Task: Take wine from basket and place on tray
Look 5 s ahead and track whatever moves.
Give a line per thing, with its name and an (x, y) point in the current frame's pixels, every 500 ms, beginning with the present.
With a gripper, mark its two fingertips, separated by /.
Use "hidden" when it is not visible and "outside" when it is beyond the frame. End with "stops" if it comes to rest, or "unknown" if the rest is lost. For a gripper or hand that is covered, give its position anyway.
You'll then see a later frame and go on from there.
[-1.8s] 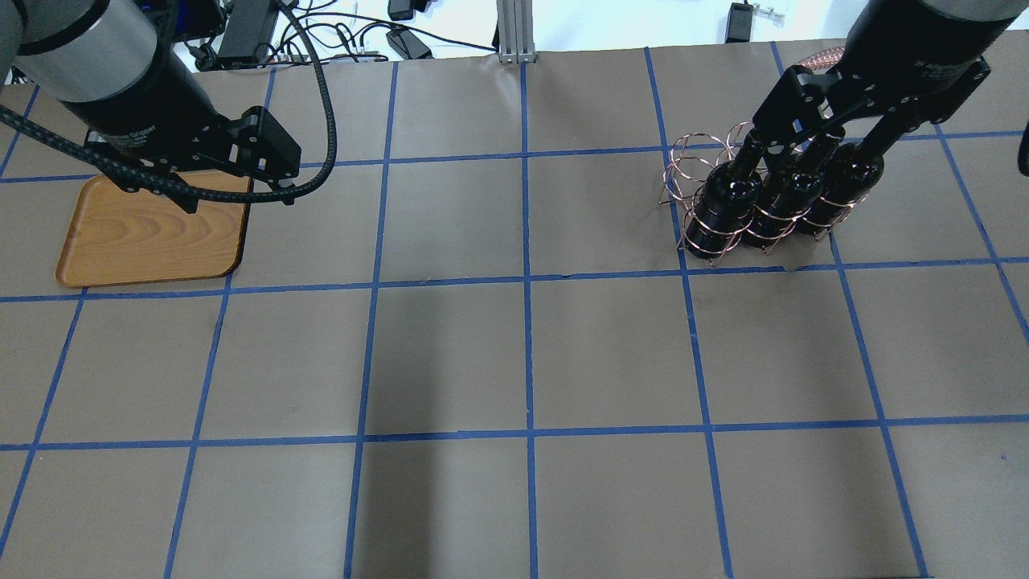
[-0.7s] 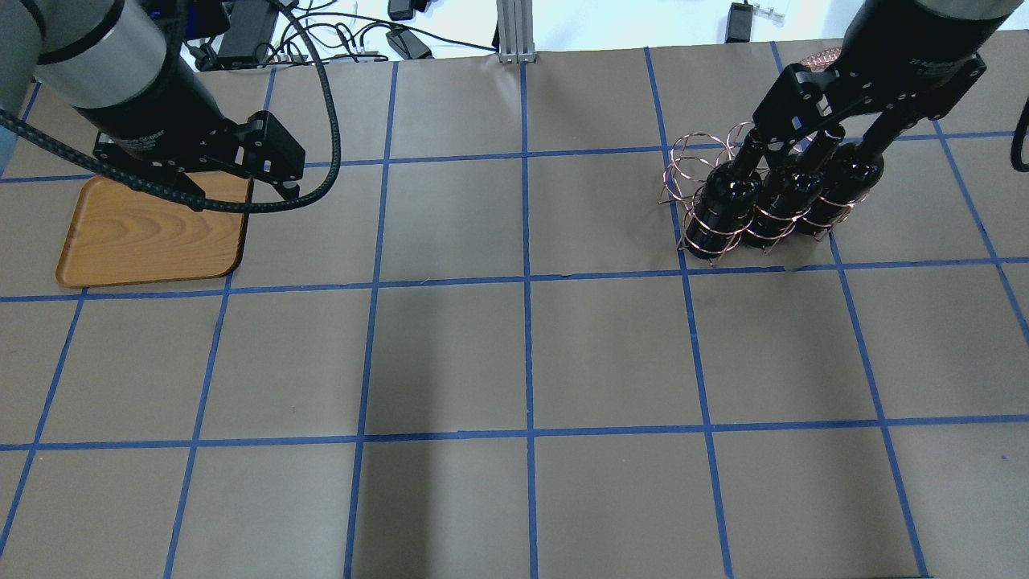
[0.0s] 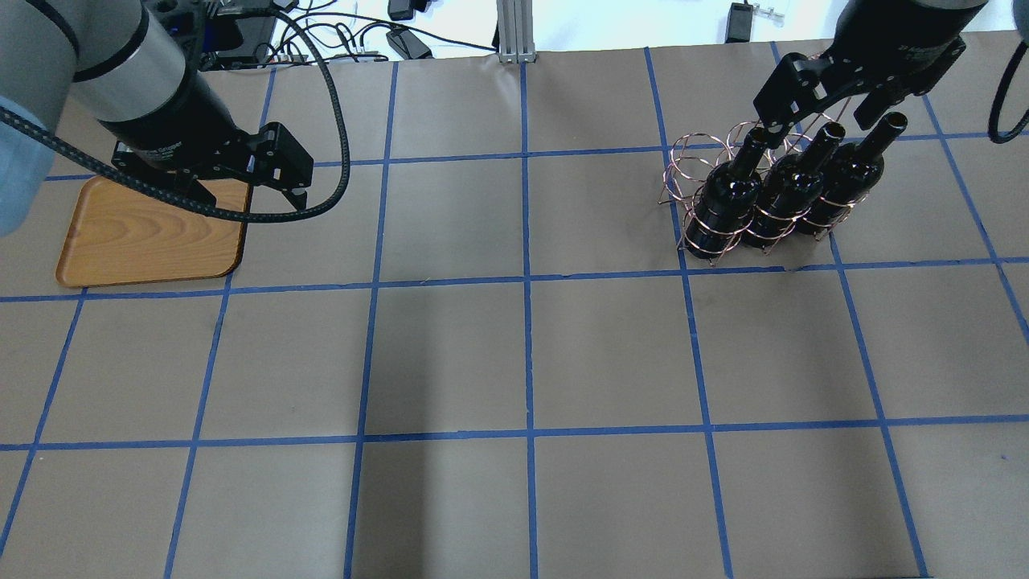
dark wine bottle: (789, 191) (789, 191) (789, 191) (789, 191) (789, 191) (789, 191) (789, 191) (789, 191) (791, 188) (793, 184) (810, 164)
robot's left gripper: (215, 209)/(299, 203) (214, 209)/(299, 203) (222, 210)/(304, 204) (226, 215)/(307, 209) (230, 210)/(309, 204) (233, 211)/(311, 206) (234, 206)/(313, 200) (233, 197)/(311, 192) stops
robot's right gripper: (772, 139)/(857, 121) (791, 130)/(866, 109) (802, 136)/(866, 117) (805, 148)/(867, 131) (798, 167)/(852, 152) (807, 165)/(834, 158) (803, 155)/(834, 147) (801, 154)/(836, 145) (807, 153)/(828, 148) (809, 145)/(831, 140) (834, 108)/(859, 101)

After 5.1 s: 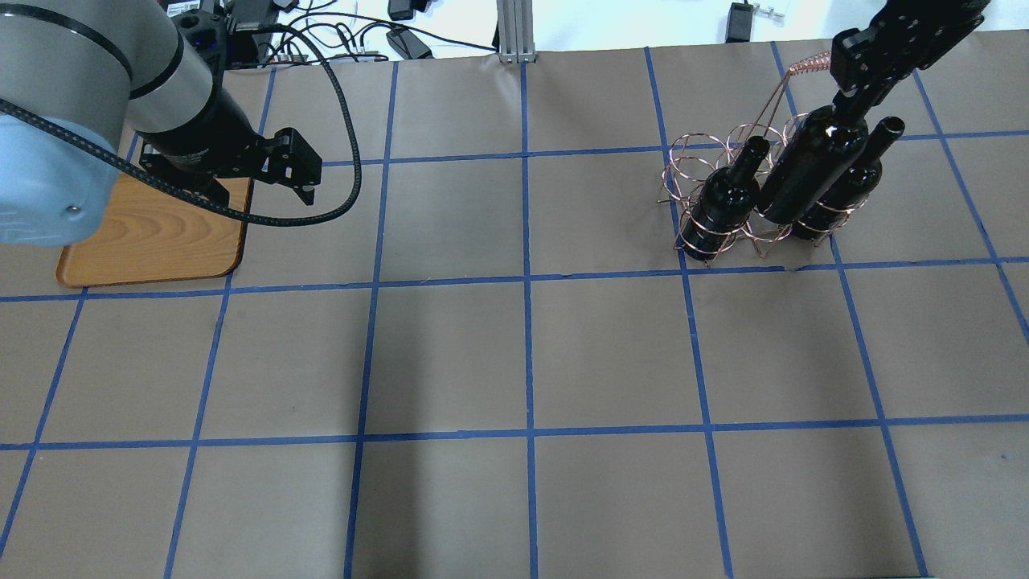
dark wine bottle: (814, 159) (807, 177) (701, 198) (591, 237) (484, 277) (472, 335) (465, 354) stops
robot's left gripper: (228, 202)/(306, 197) (230, 208)/(308, 203) (228, 208)/(306, 202) (221, 208)/(299, 201) (217, 214)/(294, 207) (218, 215)/(294, 208) (218, 219)/(295, 212) (219, 220)/(296, 212) (217, 218)/(294, 209) (209, 223)/(289, 212) (226, 228)/(307, 214)
robot's right gripper: (842, 106)/(869, 99) (838, 120)/(868, 110) (700, 147)/(731, 139) (542, 182)/(571, 175) (468, 246)/(495, 240) (454, 307)/(480, 301) (445, 326)/(471, 320) (442, 323)/(470, 316) (412, 308)/(479, 293) (413, 291)/(488, 276) (516, 198)/(592, 186)

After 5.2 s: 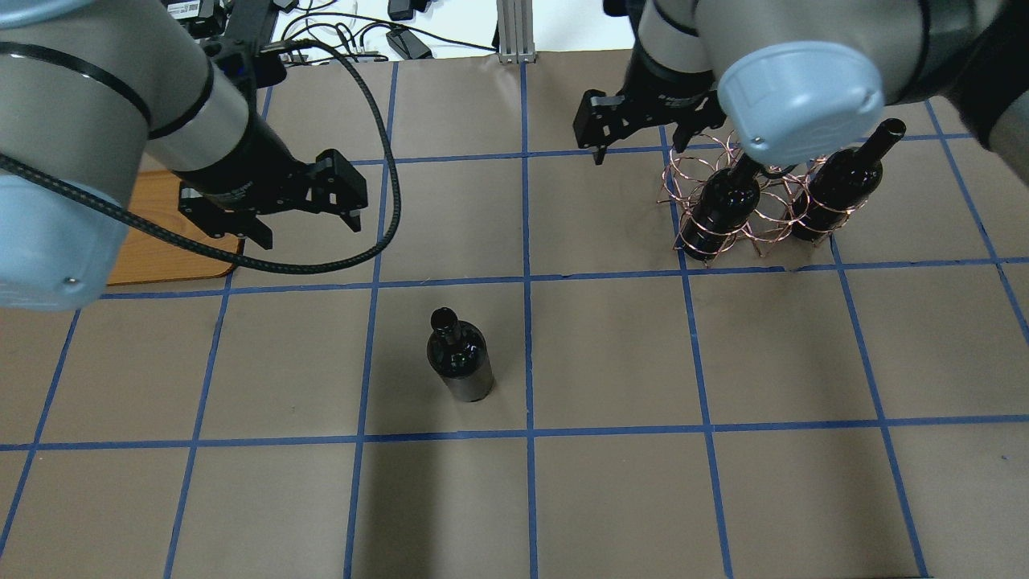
dark wine bottle: (460, 355) (460, 355) (460, 355) (460, 355) (460, 355) (463, 355) (412, 304) (322, 220) (170, 204) (122, 203) (122, 210)
robot's left gripper: (273, 241)/(354, 224) (368, 306)/(446, 291) (408, 333)/(486, 319) (405, 330)/(482, 318) (410, 332)/(474, 321) (435, 331)/(462, 327) (423, 293)/(451, 287) (276, 180)/(305, 173) (77, 163)/(103, 158) (32, 160)/(56, 158) (47, 173)/(70, 170)
robot's right gripper: (600, 155)/(675, 145) (705, 122)/(785, 115) (713, 133)/(793, 127) (715, 159)/(796, 153) (718, 163)/(799, 157) (717, 162)/(798, 156) (716, 158)/(798, 152) (720, 168)/(801, 162) stops

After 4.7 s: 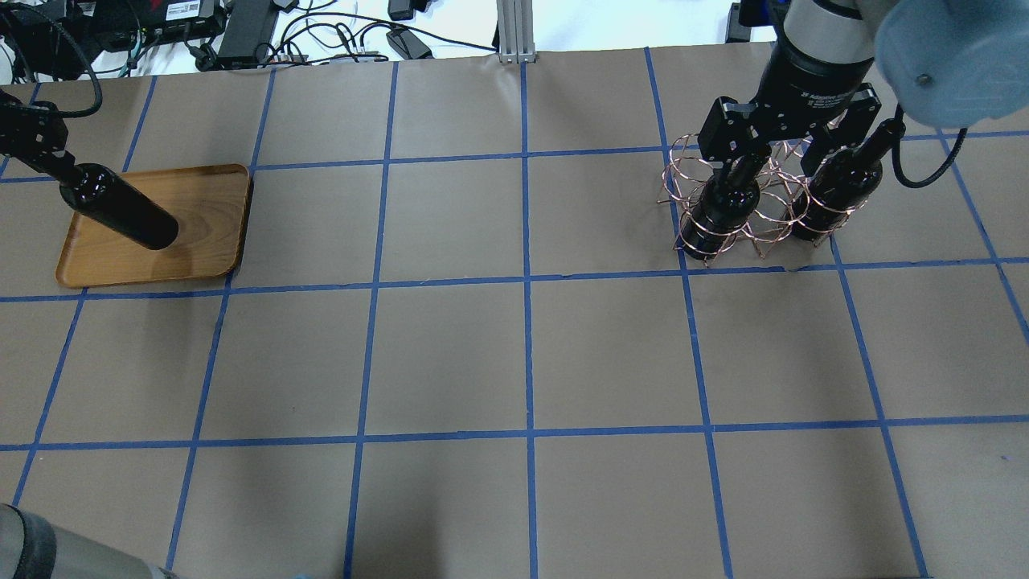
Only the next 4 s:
dark wine bottle: (116, 203) (125, 213) stops
robot's left gripper: (37, 165)/(61, 162) (51, 177)/(74, 175) (51, 185)/(82, 182) outside/(68, 164) (140, 178)/(220, 164) (252, 205)/(337, 193) (247, 207)/(335, 195) (241, 191)/(329, 178) (240, 211)/(329, 199)

